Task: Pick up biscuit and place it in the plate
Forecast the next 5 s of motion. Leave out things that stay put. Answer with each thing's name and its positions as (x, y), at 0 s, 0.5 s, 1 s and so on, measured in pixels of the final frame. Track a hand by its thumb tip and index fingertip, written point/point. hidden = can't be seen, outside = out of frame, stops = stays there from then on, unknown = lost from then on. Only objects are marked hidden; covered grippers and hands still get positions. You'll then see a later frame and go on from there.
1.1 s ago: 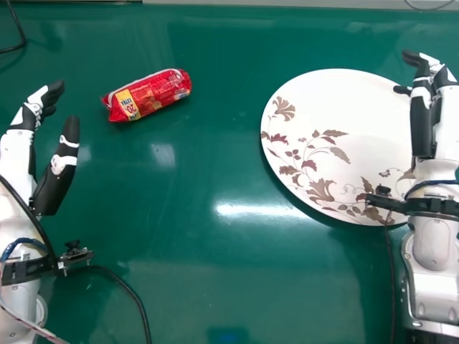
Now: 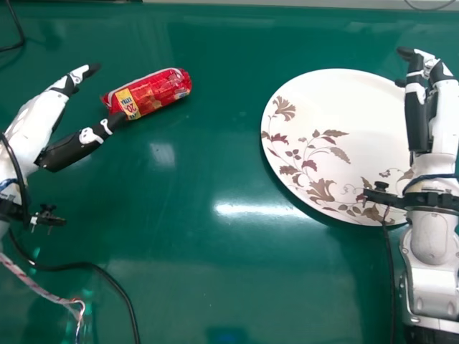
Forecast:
red biscuit packet: (146, 95) (146, 95) (147, 89) (147, 88) (141, 87) (139, 87) (183, 70) (259, 74) (325, 100) (338, 119) (334, 108)
left robot hand: (125, 115)/(99, 67) (152, 97)/(129, 55) (169, 102)/(149, 67) (163, 104)/(144, 74) (157, 94)/(137, 71) (157, 89)/(136, 69) (200, 73)/(176, 50) (274, 79)/(251, 52) (341, 106)/(319, 78) (356, 124)/(337, 99) (351, 111)/(336, 78)
right robot hand: (417, 56)/(398, 49) (417, 55)/(399, 49) (420, 56)/(401, 50) (423, 58)/(405, 53) (431, 60)/(413, 54) (438, 62)/(419, 56) (439, 62)/(420, 58) (440, 59)/(421, 55) (445, 55)/(425, 52) (454, 56)/(432, 55) (455, 61)/(434, 59)

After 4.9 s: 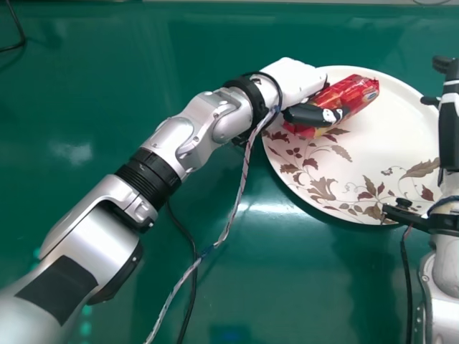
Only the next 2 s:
red biscuit packet: (331, 107) (340, 112) stops
left robot hand: (349, 110)/(328, 86) (355, 112)/(351, 56) (310, 96)/(313, 41) (208, 55)/(221, 20) (126, 23)/(148, 4)
right robot hand: (455, 61)/(434, 59) (453, 59)/(431, 56) (448, 58)/(426, 54) (443, 60)/(422, 55) (439, 62)/(418, 55)

